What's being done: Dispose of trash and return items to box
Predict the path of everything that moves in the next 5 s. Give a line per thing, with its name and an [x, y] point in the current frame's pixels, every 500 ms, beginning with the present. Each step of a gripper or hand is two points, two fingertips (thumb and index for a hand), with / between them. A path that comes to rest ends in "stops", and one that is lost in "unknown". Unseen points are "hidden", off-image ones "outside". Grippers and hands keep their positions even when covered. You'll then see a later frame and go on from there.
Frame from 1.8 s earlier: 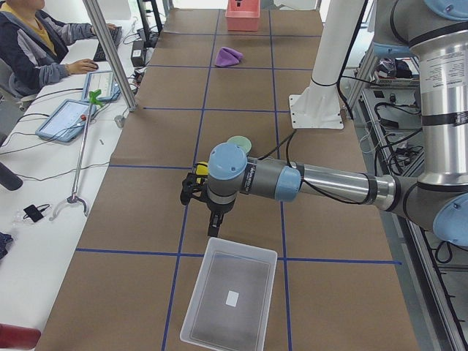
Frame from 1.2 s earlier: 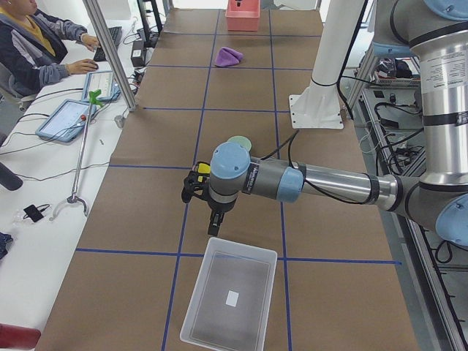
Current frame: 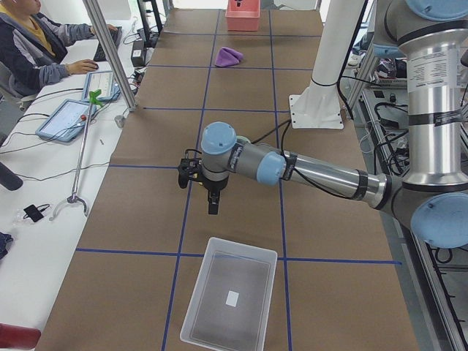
yellow cup: [202, 173] [202, 173] [202, 173] [202, 173] [202, 173] [202, 173] [202, 173] [199, 169] [200, 183] [209, 234] [216, 274]
robot's left gripper: [212, 212]/[214, 188] [196, 189]/[196, 170] [200, 182]/[199, 165] [201, 180]/[200, 163] [202, 182]/[201, 166] [202, 188]/[200, 172] [205, 186]/[203, 171] [208, 174]/[208, 172] [198, 178]/[198, 177] [198, 246]/[198, 245] [218, 305]/[218, 305]

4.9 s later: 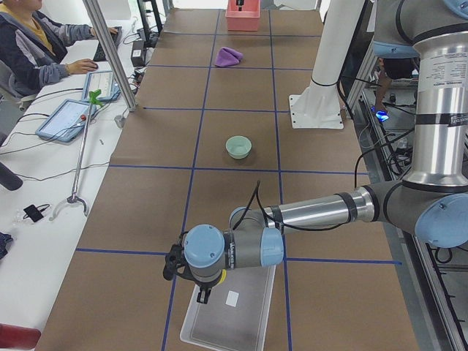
yellow cup: [216, 274] hidden hidden hidden [223, 312] stops
hand on the left: [91, 64]/[98, 66] [90, 64]/[98, 66] [90, 63]/[97, 66] [88, 62]/[95, 63] [86, 60]/[93, 61] [54, 39]/[61, 45] [19, 15]/[25, 20] [17, 18]/[23, 21] [26, 31]/[31, 32] [36, 42]/[41, 42] [47, 49]/[55, 51]
hand on the right: [108, 33]/[118, 31] [108, 33]/[118, 32] [108, 33]/[118, 32] [108, 33]/[117, 32] [108, 34]/[117, 32] [65, 22]/[70, 24] [29, 12]/[29, 16] [25, 12]/[26, 17] [31, 15]/[33, 21] [38, 23]/[42, 29] [46, 41]/[51, 46]
robot's left gripper: [214, 297]/[214, 296] [227, 320]/[227, 319] [230, 320]/[230, 319] [229, 319]/[229, 318] [217, 318]/[220, 300] [202, 265]/[206, 236] [206, 193]/[206, 171] [222, 161]/[219, 145] [235, 159]/[231, 144] [237, 164]/[235, 152] [237, 159]/[236, 156]

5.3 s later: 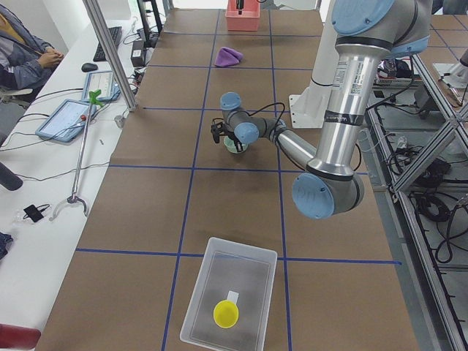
yellow cup: [226, 314] [226, 314] [226, 314] [226, 314] [226, 314] [228, 310] [230, 306] [231, 306] [231, 310] [231, 311] [230, 307]
pale green bowl: [236, 143] [225, 128] hidden hidden hidden hidden hidden [243, 264] [238, 273] [235, 279] [235, 276]
purple cloth: [228, 57] [228, 57] [228, 57] [228, 58] [228, 57] [226, 53] [224, 49] [224, 39] [227, 22] [231, 8] [241, 2]
clear plastic box: [230, 295] [230, 295] [230, 295] [230, 295] [231, 294] [232, 291] [234, 287] stops
hand on the left: [53, 53]/[63, 56] [47, 47]/[56, 51] [43, 43]/[52, 48] [39, 40]/[48, 45] [35, 37]/[44, 42] stops
hand on the right: [50, 51]/[57, 56] [44, 46]/[50, 53] [40, 43]/[46, 50] [36, 40]/[42, 48] [33, 37]/[39, 45] stops
robot's left gripper: [239, 153]/[239, 152] [224, 137]/[224, 137] [213, 170]/[213, 169] [221, 201]/[221, 201] [225, 222]/[225, 222] [244, 245]/[244, 244] [252, 275]/[252, 274] [242, 280]/[242, 279] [235, 286]/[235, 284] [227, 285]/[228, 262] [219, 260]/[221, 232]
robot's right gripper: [242, 16]/[240, 11] [241, 25]/[239, 19] [234, 42]/[234, 36] [230, 54]/[229, 49] [228, 58]/[227, 53] [226, 51]/[226, 51] [225, 40]/[225, 40] [226, 37]/[226, 37] [227, 22]/[227, 22] outside outside

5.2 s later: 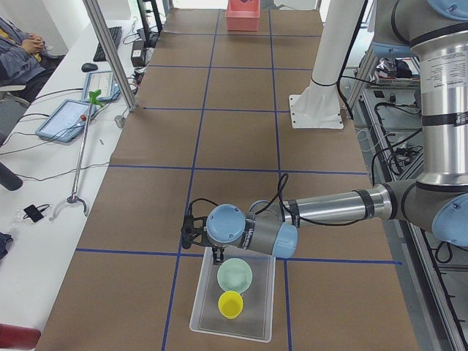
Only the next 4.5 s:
purple cloth: [244, 0] [252, 0] [247, 9] [245, 13] stops
hand on the left: [34, 39]/[43, 44] [35, 39]/[45, 45] [31, 41]/[40, 47] [27, 43]/[36, 48] [24, 44]/[33, 49] [20, 44]/[30, 49] stops
hand on the right: [31, 37]/[38, 45] [33, 39]/[39, 47] [29, 41]/[35, 49] [25, 42]/[31, 50] [21, 43]/[28, 51] [18, 44]/[25, 52] stops
robot's left gripper: [216, 253]/[218, 225] [207, 242]/[209, 215] [202, 240]/[205, 213] [197, 229]/[200, 203] [203, 193]/[207, 171] [207, 179]/[213, 159] [210, 182]/[216, 162] stops
robot's right gripper: outside outside outside outside [234, 0]/outside [233, 7]/[233, 2] stops

